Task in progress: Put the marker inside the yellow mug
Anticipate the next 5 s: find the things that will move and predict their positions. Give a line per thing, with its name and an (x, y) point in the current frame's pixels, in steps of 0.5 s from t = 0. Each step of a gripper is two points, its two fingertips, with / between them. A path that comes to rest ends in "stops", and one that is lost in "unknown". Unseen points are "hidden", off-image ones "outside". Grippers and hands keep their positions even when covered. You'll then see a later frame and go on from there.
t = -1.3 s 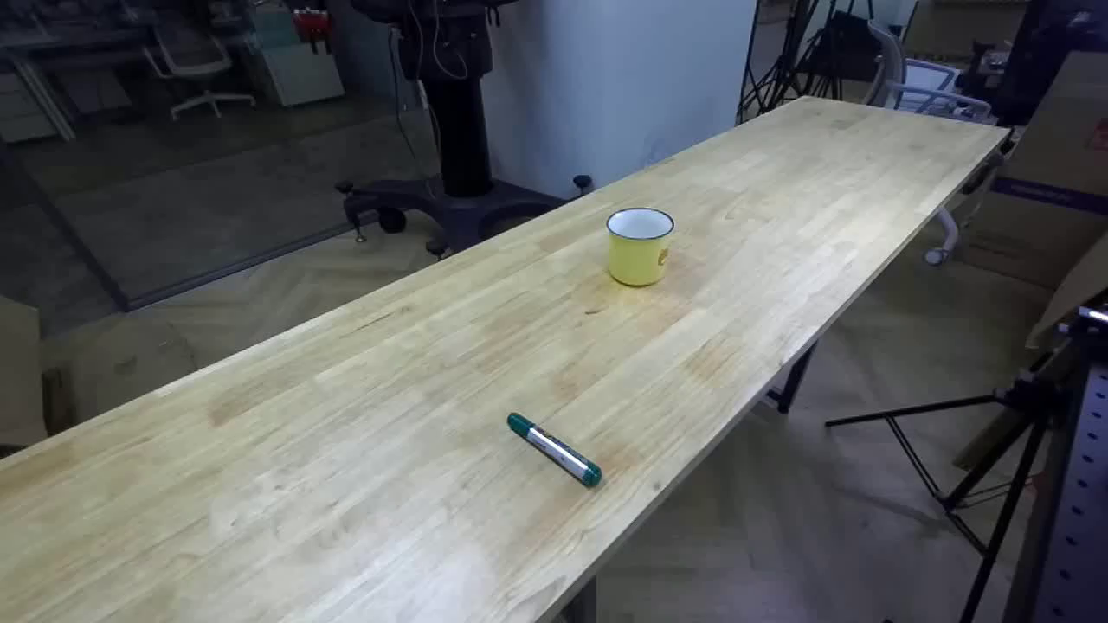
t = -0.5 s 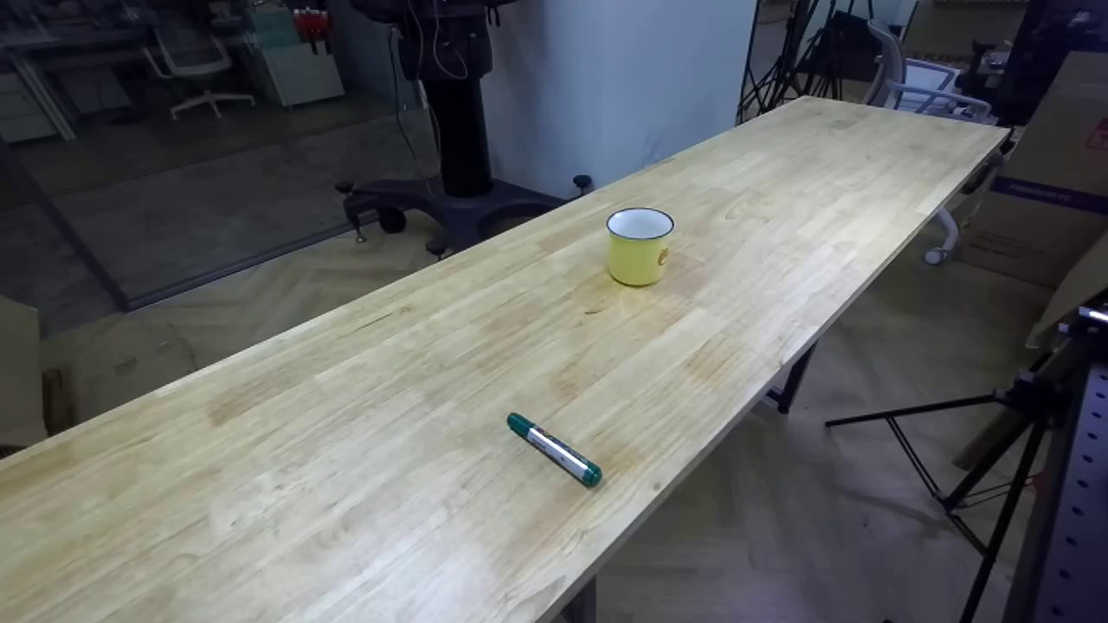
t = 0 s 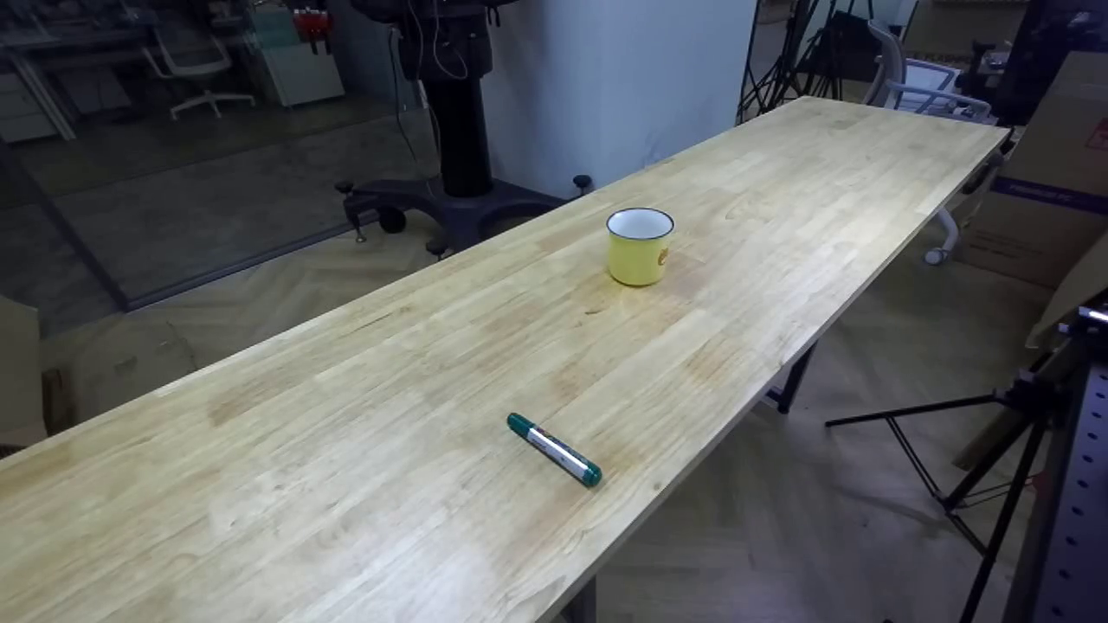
black two-finger gripper: outside outside outside (537, 246)/(596, 206) (459, 392)/(534, 346) (487, 416)/(551, 359) (496, 452)/(551, 395) (505, 487)/(551, 430) (531, 473)/(549, 452) (537, 476)/(551, 460) (542, 462)/(556, 447)

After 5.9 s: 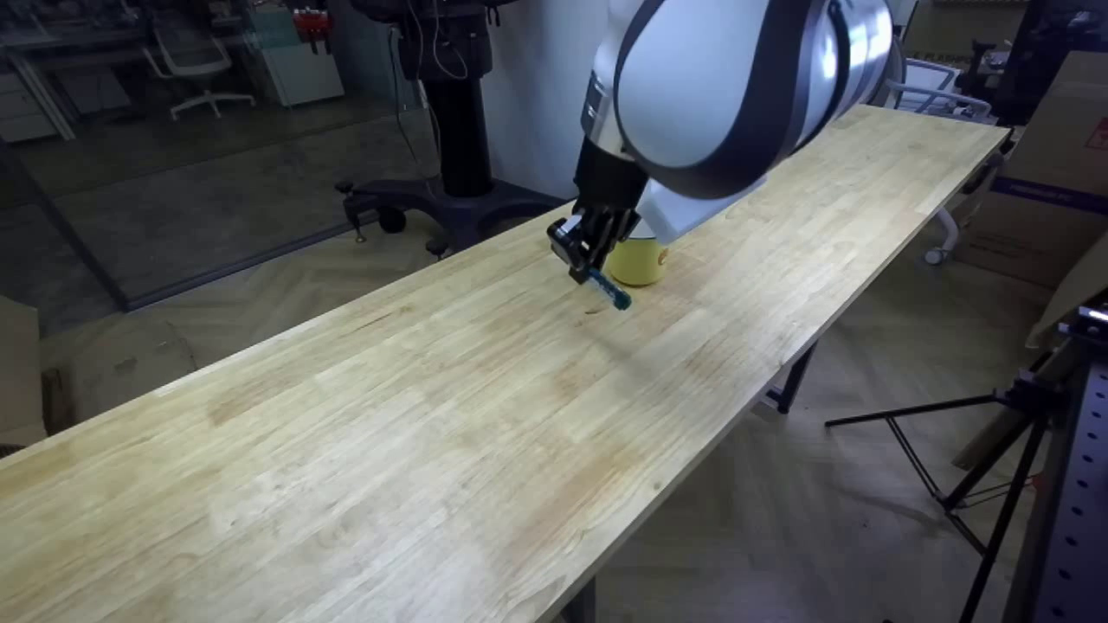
green and white marker: (596, 275) (620, 232) (644, 200) (665, 185) (686, 170) (687, 163) (658, 172) (643, 181) (641, 185) (637, 190) (631, 196)
black two-finger gripper: (582, 279)/(596, 268) (608, 234)/(620, 224) (632, 202)/(644, 192) (654, 186)/(667, 178) (675, 171)/(689, 164) (677, 166)/(691, 162) (648, 175)/(662, 172) (634, 184)/(647, 180) (631, 188)/(645, 184) (627, 190)/(641, 187) (621, 193)/(635, 189)

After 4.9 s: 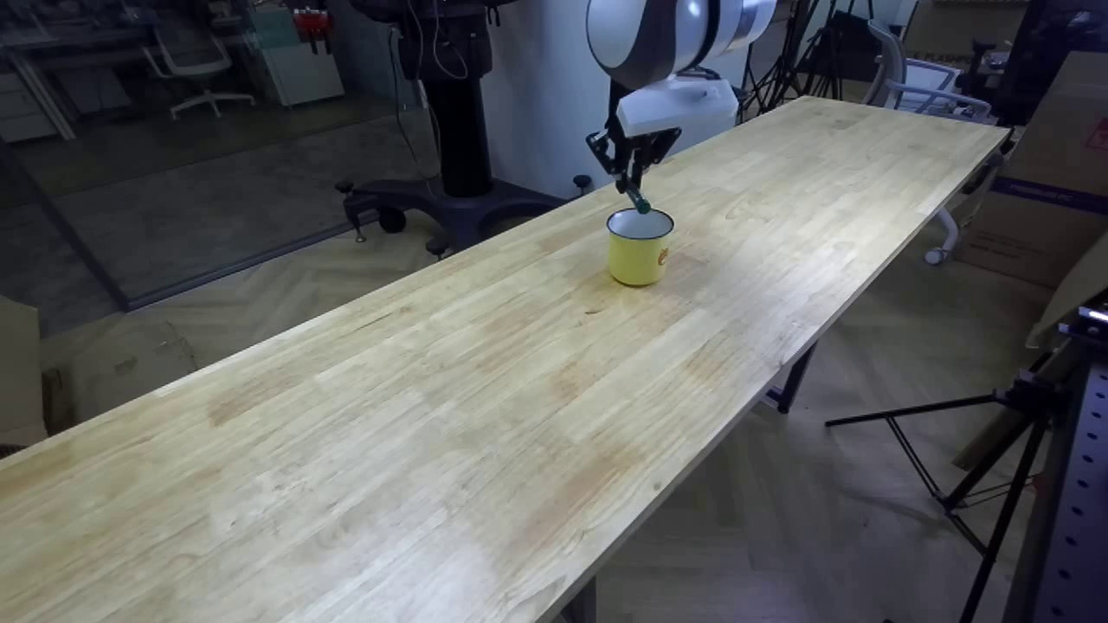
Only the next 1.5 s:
green and white marker: (632, 194) (630, 204) (633, 217) (636, 231)

